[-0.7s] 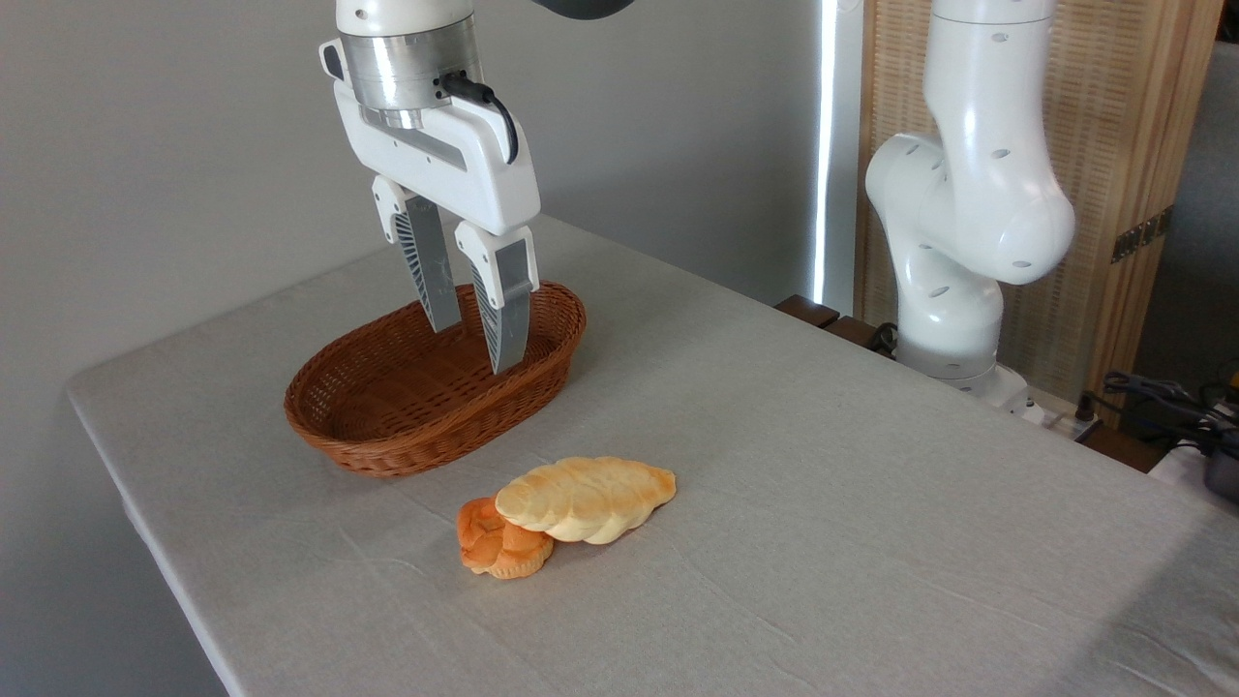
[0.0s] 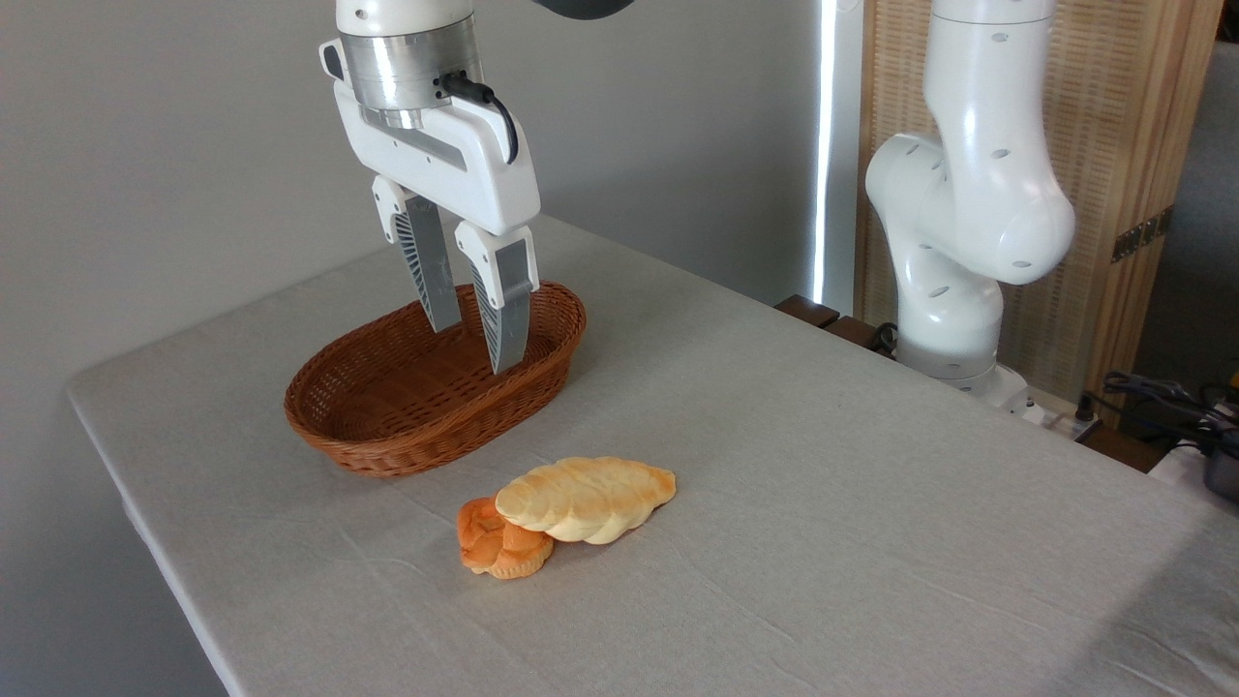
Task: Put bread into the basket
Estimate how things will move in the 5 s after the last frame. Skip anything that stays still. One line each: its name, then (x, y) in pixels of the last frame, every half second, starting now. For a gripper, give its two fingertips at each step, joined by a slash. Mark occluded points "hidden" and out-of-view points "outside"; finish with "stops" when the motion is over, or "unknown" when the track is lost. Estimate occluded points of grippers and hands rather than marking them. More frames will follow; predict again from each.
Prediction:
long pale twisted bread: (587, 498) (587, 498) (587, 498) (587, 498) (587, 498) (587, 498) (581, 492) (579, 484) (579, 484) (579, 484) (532, 434)
white gripper with grey fingers: (445, 327)/(505, 370) (448, 327)/(508, 370) (449, 327)/(509, 370) (451, 343)/(509, 386) (455, 381)/(509, 426) (577, 453)/(635, 503) (563, 459)/(621, 521) (560, 453)/(608, 509) (561, 455)/(608, 509) (577, 474)/(596, 492) (531, 425)/(549, 441)

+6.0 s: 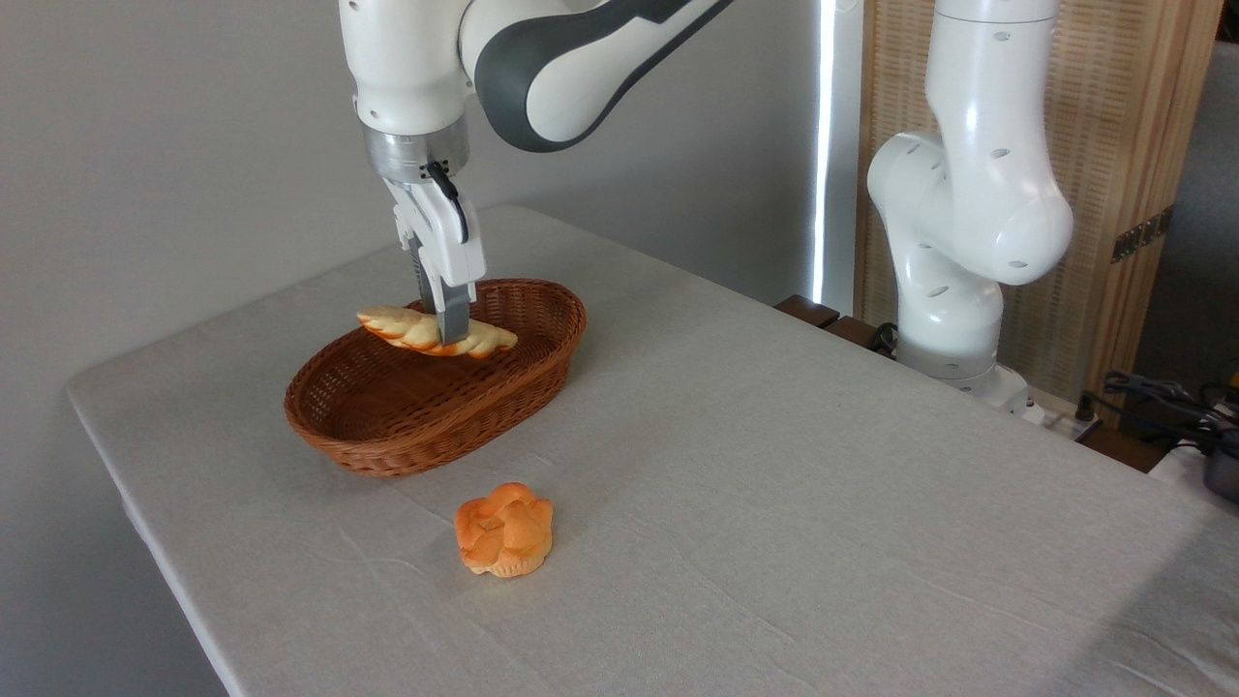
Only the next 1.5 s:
long pale twisted bread: (437, 333) (435, 380) (437, 401) (437, 401)
white gripper with grey fingers: (439, 325)/(455, 341) (435, 307)/(467, 348) (448, 306)/(496, 353) (461, 318)/(521, 366)

